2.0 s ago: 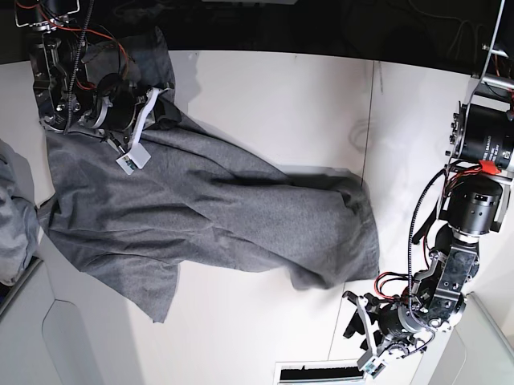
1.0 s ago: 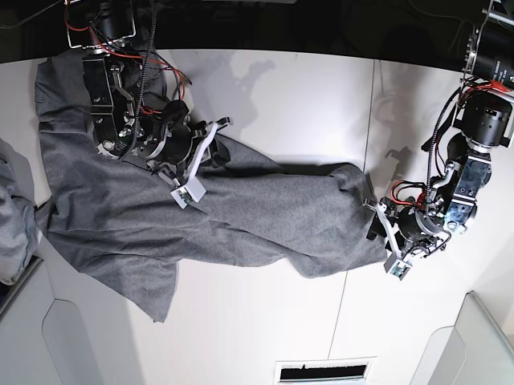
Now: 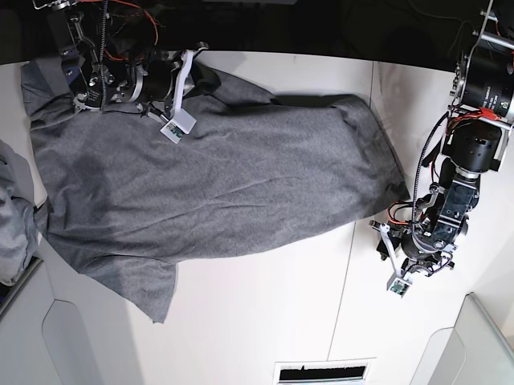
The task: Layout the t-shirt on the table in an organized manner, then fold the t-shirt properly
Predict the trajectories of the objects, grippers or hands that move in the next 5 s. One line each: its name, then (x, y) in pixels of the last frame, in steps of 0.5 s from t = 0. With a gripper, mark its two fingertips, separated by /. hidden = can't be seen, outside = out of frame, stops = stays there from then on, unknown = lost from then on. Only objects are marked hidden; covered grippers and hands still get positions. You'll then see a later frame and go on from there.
grey t-shirt: (190, 172) (189, 170) (188, 169) (188, 168) (189, 168) (189, 168) (192, 175) (213, 199) (203, 193) (208, 187) (209, 184)
robot's left gripper: (393, 270)/(373, 259) (410, 248)/(392, 237) (400, 203)/(384, 191) (401, 210)/(385, 201) (404, 221)/(387, 213) (403, 194)/(387, 185) (400, 249)/(399, 248) (398, 333)/(397, 332) (373, 329)/(371, 329) (340, 359)/(339, 358) outside
robot's right gripper: (218, 93)/(217, 93) (210, 144)/(209, 144) (212, 147)/(212, 147) (212, 146)/(211, 146) (212, 146)/(212, 146) (215, 146)/(215, 147) (220, 147)/(220, 147) (269, 149)/(269, 149) (284, 132)/(284, 132) (297, 80)/(296, 81) (284, 75)/(284, 76)

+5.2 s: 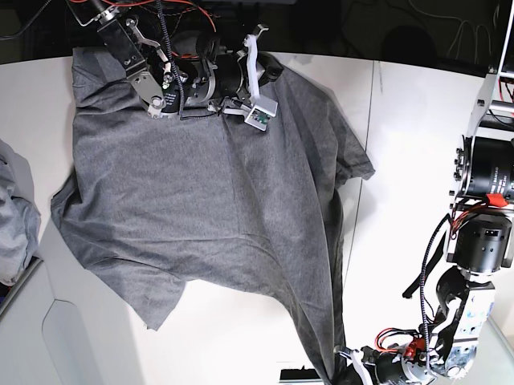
grey t-shirt: (209, 184) (208, 176) (212, 178) (216, 180) (217, 180) (219, 178) (221, 176) (223, 173) (224, 173) (228, 174) (242, 175)
robot's left gripper: outside (347, 333)/(327, 324) (372, 197)/(355, 184) (380, 190)/(363, 173) (367, 179)/(355, 167) (395, 175)/(393, 174) (434, 158)/(433, 157) (432, 144)/(425, 137) (385, 250)/(377, 244) (351, 253)/(351, 253) (403, 213)/(403, 213)
robot's right gripper: (286, 79)/(286, 79) (287, 151)/(287, 151) (218, 217)/(218, 217) (217, 213)/(217, 213) (215, 202)/(215, 202) (208, 181)/(208, 181) (178, 185)/(178, 185) (185, 205)/(185, 205) (109, 247)/(109, 247) (106, 241)/(106, 241) (110, 208)/(110, 208)

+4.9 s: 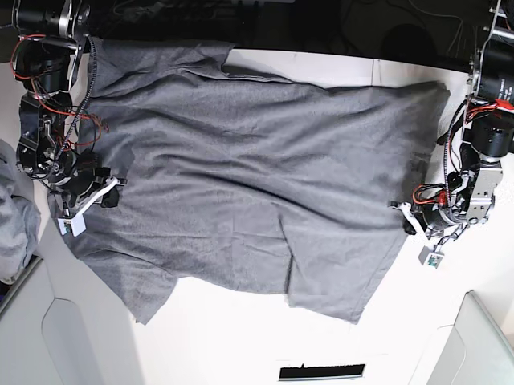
grey t-shirt: (239, 176) (253, 175) (256, 175) (256, 175) (256, 175) (256, 175) (256, 175) (256, 175) (256, 175) (251, 173) (247, 171)
robot's left gripper: (392, 221)/(391, 221) (424, 202)/(424, 202) (437, 210)/(437, 210) (433, 211)/(432, 211) (423, 211)/(423, 211) (426, 207)/(426, 207) (426, 206)/(425, 206) (403, 196)/(403, 196) (400, 190)/(400, 190) stops
robot's right gripper: (115, 208)/(115, 208) (102, 229)/(101, 229) (94, 216)/(93, 216) (96, 189)/(96, 189) (109, 183)/(109, 183) (100, 180)/(100, 180) (63, 188)/(63, 188) (97, 175)/(86, 172) (105, 174)/(105, 174) (71, 183)/(70, 183) (52, 186)/(45, 185)

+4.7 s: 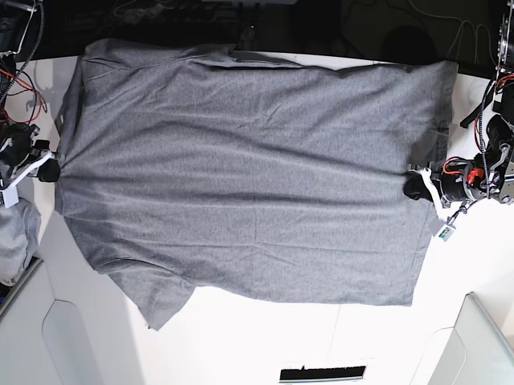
robot's left gripper: (401, 187)/(400, 187) (401, 186)/(400, 186) (401, 184)/(401, 184) (400, 175)/(400, 175) (386, 204)/(386, 204) (394, 246)/(394, 245) (396, 245)/(396, 244) (398, 220)/(386, 213) (414, 211)/(402, 205) (402, 164)/(391, 155) (383, 144)/(371, 134)
robot's right gripper: (57, 184)/(56, 184) (53, 196)/(42, 193) (78, 186)/(78, 186) (92, 148)/(92, 148) (92, 201)/(92, 201) (88, 234)/(88, 233) (70, 235)/(70, 235) (73, 228)/(73, 228) (46, 236)/(40, 234) (50, 159)/(50, 159) (97, 135)/(97, 135)

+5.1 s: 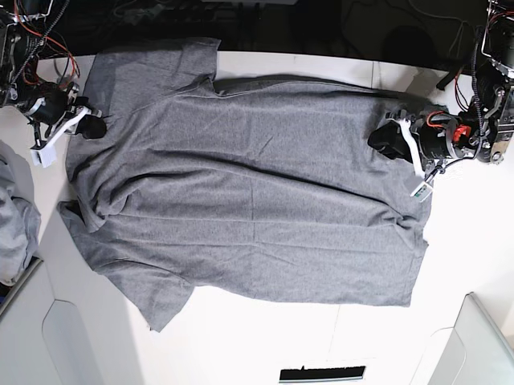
grey t-shirt: (245, 179) (246, 190) (247, 201) (247, 201) (247, 201) (247, 201) (247, 201) (245, 196) (243, 192) stops
robot's left gripper: (376, 144)/(364, 134) (388, 176)/(375, 167) (390, 180)/(378, 169) (422, 167)/(406, 155) (455, 126)/(439, 121) (440, 116)/(423, 113) (445, 119)/(427, 115) (430, 115)/(421, 112) (442, 118)/(432, 115) stops
robot's right gripper: (101, 136)/(101, 136) (86, 180)/(86, 180) (77, 209)/(77, 209) (65, 139)/(58, 138) (79, 116)/(66, 114) (115, 116)/(103, 113) (132, 114)/(122, 112) (139, 108)/(139, 108) (149, 75)/(148, 75) (144, 83)/(130, 86) (97, 96)/(85, 96)

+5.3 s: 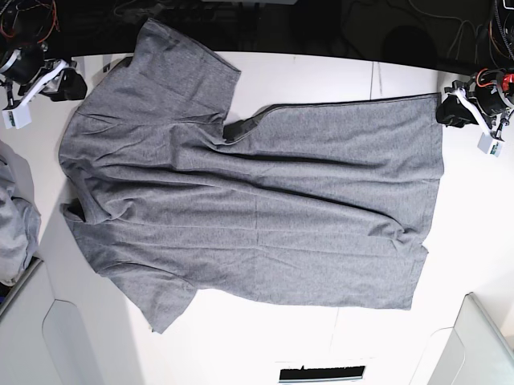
grey t-shirt: (243, 190) (243, 190) (243, 190) (243, 189) (239, 178) (231, 176) (223, 178) (225, 176) (228, 173) stops
robot's left gripper: (443, 120)/(431, 116) (443, 117)/(430, 112) (444, 120)/(427, 114) (416, 110)/(415, 109) (437, 115)/(436, 114) (455, 132)/(454, 132) (448, 150)/(447, 149) (454, 160)/(453, 159) (449, 117)/(448, 117) (444, 114)/(443, 114) (443, 115)/(442, 115)
robot's right gripper: (82, 99)/(68, 99) (75, 156)/(58, 149) (73, 156)/(56, 149) (86, 150)/(85, 149) (53, 119)/(53, 119) (37, 98)/(36, 98) (27, 144)/(26, 144) (37, 152)/(36, 152) (44, 100)/(43, 99) (42, 86)/(33, 83) (37, 74)/(21, 69)

